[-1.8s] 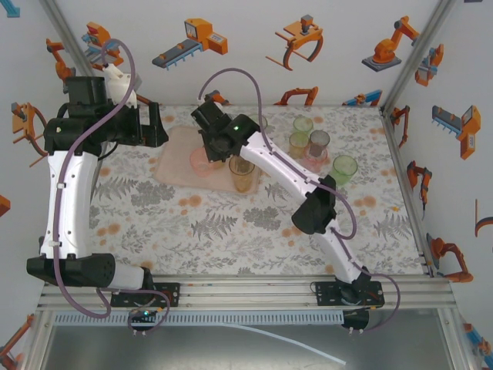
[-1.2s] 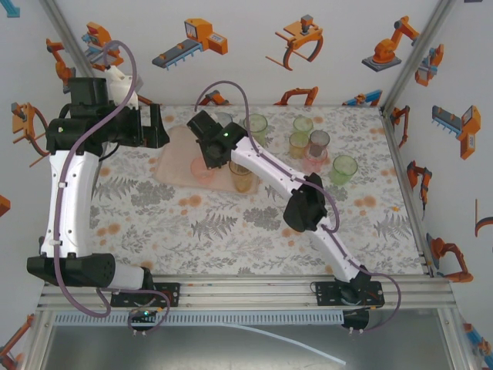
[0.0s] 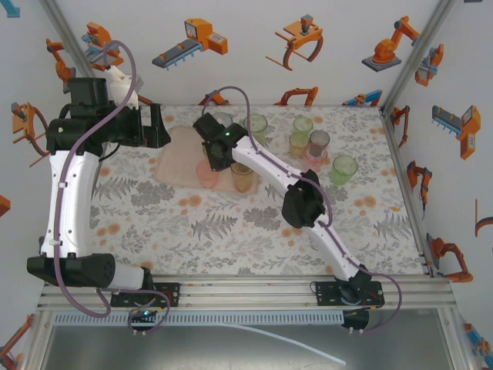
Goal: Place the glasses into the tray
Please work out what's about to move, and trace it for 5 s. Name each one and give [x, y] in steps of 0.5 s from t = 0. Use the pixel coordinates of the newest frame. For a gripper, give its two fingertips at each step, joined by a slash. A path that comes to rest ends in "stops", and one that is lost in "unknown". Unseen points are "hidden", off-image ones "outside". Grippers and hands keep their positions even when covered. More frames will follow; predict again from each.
short green glass: [344, 170] [344, 170] [344, 170] [344, 170] [344, 170] [344, 170] [344, 170] [344, 170] [344, 170] [347, 167] [299, 180]
robot's left gripper: [138, 121]/[167, 125] [138, 121]/[166, 124] [138, 122]/[167, 125] [139, 122]/[167, 125] [157, 126]/[181, 134] [167, 130]/[190, 142] [168, 134]/[190, 145] [168, 134]/[190, 144] [168, 133]/[190, 144] [163, 126]/[188, 135] [158, 122]/[185, 128]
robot's right gripper: [218, 158]/[218, 158] [215, 157]/[221, 156] [212, 153]/[220, 151] [210, 140]/[219, 139] [300, 108]/[312, 110] [365, 154]/[376, 159] [362, 157]/[371, 162] [360, 163]/[366, 166] [362, 165]/[363, 165] [366, 161]/[366, 161] [335, 139]/[335, 139]

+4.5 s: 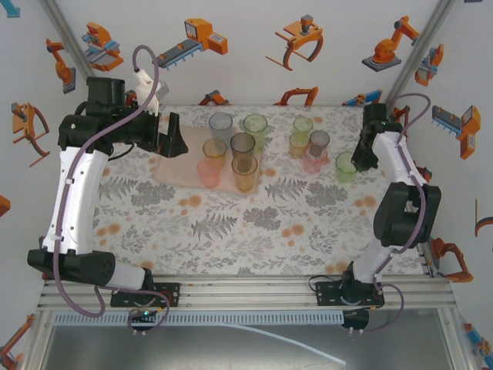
short green glass: [347, 167] [299, 180] [251, 193] [203, 207] [197, 210] [193, 210] [193, 210] [193, 210] [193, 210] [193, 210] [187, 206]
robot's left gripper: [163, 126]/[187, 135] [158, 122]/[185, 128] [138, 139]/[168, 143] [135, 168]/[163, 169] [145, 178]/[171, 181] [145, 179]/[172, 183] [145, 179]/[171, 183] [149, 179]/[172, 183] [175, 182]/[189, 188] [187, 192]/[193, 196] [187, 192]/[188, 193]
robot's right gripper: [366, 160]/[366, 160] [334, 138]/[334, 138] [265, 158]/[265, 158] [215, 187]/[215, 187] [207, 192]/[207, 192] [203, 193]/[204, 193] [199, 193]/[205, 192] [200, 189]/[208, 186] [231, 144]/[241, 143] [263, 152]/[272, 152] [264, 149]/[273, 149]

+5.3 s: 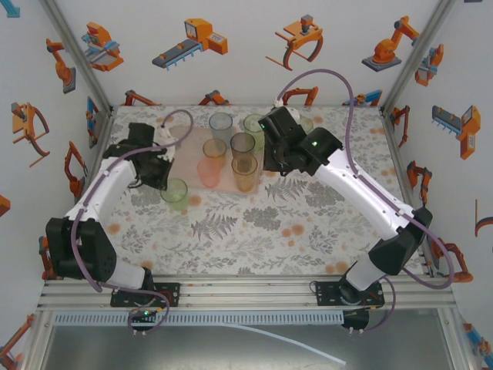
short green glass: [175, 194] [173, 140] [183, 128] [187, 131] [192, 134] [196, 137] stops
clear pink glass: hidden [315, 160] [315, 160] [315, 160] [315, 160] [315, 160] [315, 160] [315, 160] [307, 165] [288, 178] [269, 191]
robot's left gripper: [170, 177]/[171, 177] [166, 125]/[167, 125] [176, 114]/[177, 114] [189, 122]/[190, 122] [188, 120]/[193, 121] [183, 117]/[192, 119] [176, 105]/[186, 107] [171, 101]/[182, 104] [166, 110]/[190, 117] [159, 142]/[186, 150] [151, 150]/[178, 156]
robot's right gripper: [269, 150]/[278, 151] [296, 148]/[306, 151] [316, 151]/[325, 155] [322, 156]/[333, 161] [333, 155]/[343, 160] [329, 150]/[339, 154] [327, 148]/[335, 151] [330, 153]/[332, 153] [333, 149]/[335, 150] [312, 153]/[314, 153] [281, 176]/[283, 175]

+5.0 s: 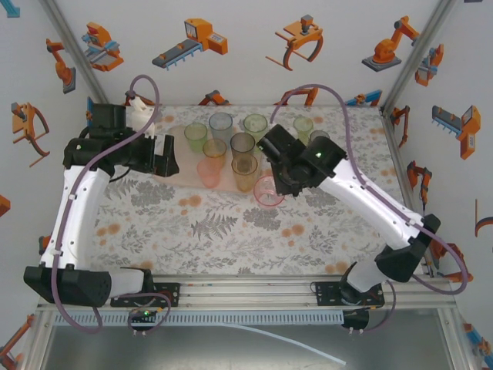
clear pink glass: [269, 191] [228, 210] [208, 217] [202, 218] [202, 218] [202, 218] [202, 218] [202, 218] [201, 217] [198, 216] [183, 194]
robot's left gripper: [151, 149]/[178, 156] [138, 157]/[166, 161] [143, 164]/[170, 167] [136, 174]/[164, 175] [143, 184]/[169, 183] [145, 184]/[171, 184] [166, 186]/[187, 192] [187, 189]/[201, 196] [194, 196]/[202, 200] [196, 197]/[197, 198] [181, 179]/[181, 179]
robot's right gripper: [282, 175]/[284, 175] [234, 194]/[235, 194] [215, 200]/[216, 199] [211, 200]/[212, 200] [209, 201]/[213, 200] [207, 202]/[215, 199] [218, 161]/[228, 160] [274, 158]/[284, 159] [284, 159]/[294, 160] [287, 160]/[297, 162] [290, 159]/[300, 160]

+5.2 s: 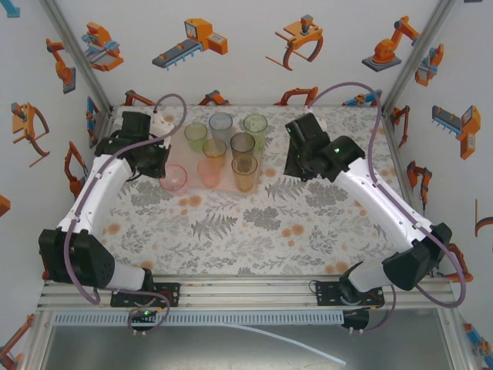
clear pink glass: [174, 180] [181, 171] [187, 161] [192, 155] stops
small amber glass: hidden hidden hidden [299, 145] [299, 145] [299, 145] [299, 145] [298, 146] [297, 147] [290, 154] [262, 180]
robot's left gripper: [167, 163]/[167, 163] [171, 142]/[171, 142] [180, 138]/[180, 138] [184, 137]/[188, 138] [178, 133]/[191, 136] [164, 119]/[188, 125] [161, 117]/[188, 123] [161, 120]/[187, 127] [159, 119]/[186, 125] [164, 123]/[190, 128] [166, 148]/[190, 153]
robot's right gripper: [291, 158]/[301, 160] [298, 158]/[307, 160] [306, 156]/[316, 159] [309, 155]/[320, 159] [319, 150]/[329, 155] [309, 135]/[319, 139] [309, 134]/[318, 138] [311, 138]/[315, 139] [314, 141]/[314, 141] [310, 139]/[310, 139] [271, 167]/[271, 167]

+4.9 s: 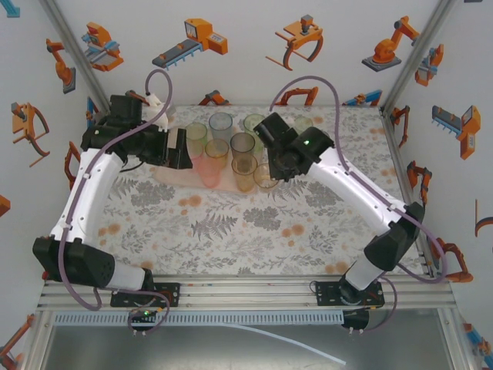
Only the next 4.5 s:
small amber glass: [267, 177] [246, 189] [225, 202] [216, 208] [216, 208] [216, 208] [216, 208] [216, 208] [214, 209] [187, 190]
robot's left gripper: [167, 147]/[191, 152] [150, 164]/[175, 167] [142, 166]/[168, 167] [152, 168]/[176, 169] [161, 178]/[183, 183] [193, 180]/[210, 188] [207, 184]/[218, 190] [209, 190]/[215, 193] [212, 192]/[213, 193] [184, 174]/[185, 175]
robot's right gripper: [280, 161]/[280, 161] [238, 184]/[238, 184] [227, 189]/[227, 189] [222, 193]/[227, 191] [223, 187]/[230, 186] [261, 158]/[270, 158] [279, 166]/[288, 166] [281, 167]/[290, 168] [283, 168]/[292, 168] [287, 166]/[296, 167]

